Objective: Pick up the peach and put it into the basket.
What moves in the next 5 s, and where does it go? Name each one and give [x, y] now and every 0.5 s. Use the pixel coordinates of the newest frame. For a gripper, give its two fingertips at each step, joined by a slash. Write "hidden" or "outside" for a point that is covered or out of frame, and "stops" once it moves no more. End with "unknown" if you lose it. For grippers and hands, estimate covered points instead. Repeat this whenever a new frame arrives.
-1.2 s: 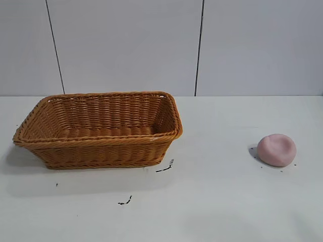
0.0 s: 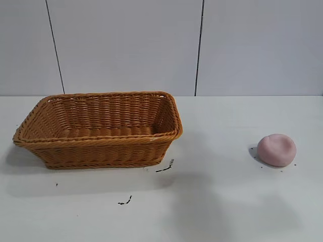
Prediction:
pink peach: [277, 150] [277, 150] [277, 150] [277, 150] [282, 110] [260, 62] [187, 48] [133, 82] [123, 119] [121, 128] [121, 128]
black gripper: outside [292, 97]/[322, 93] [264, 132]/[311, 125] [253, 155]/[300, 149] [272, 114]/[295, 107] [256, 65]/[267, 57] [184, 51]/[194, 43] [125, 75]/[144, 66] [104, 90]/[143, 81] [160, 76]/[201, 69] [215, 60]/[257, 58]

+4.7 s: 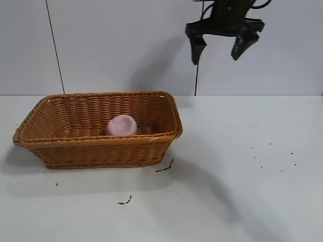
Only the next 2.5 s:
black gripper: [195, 65]/[235, 60] [231, 57]/[273, 56] [276, 38]/[309, 40] outside outside outside

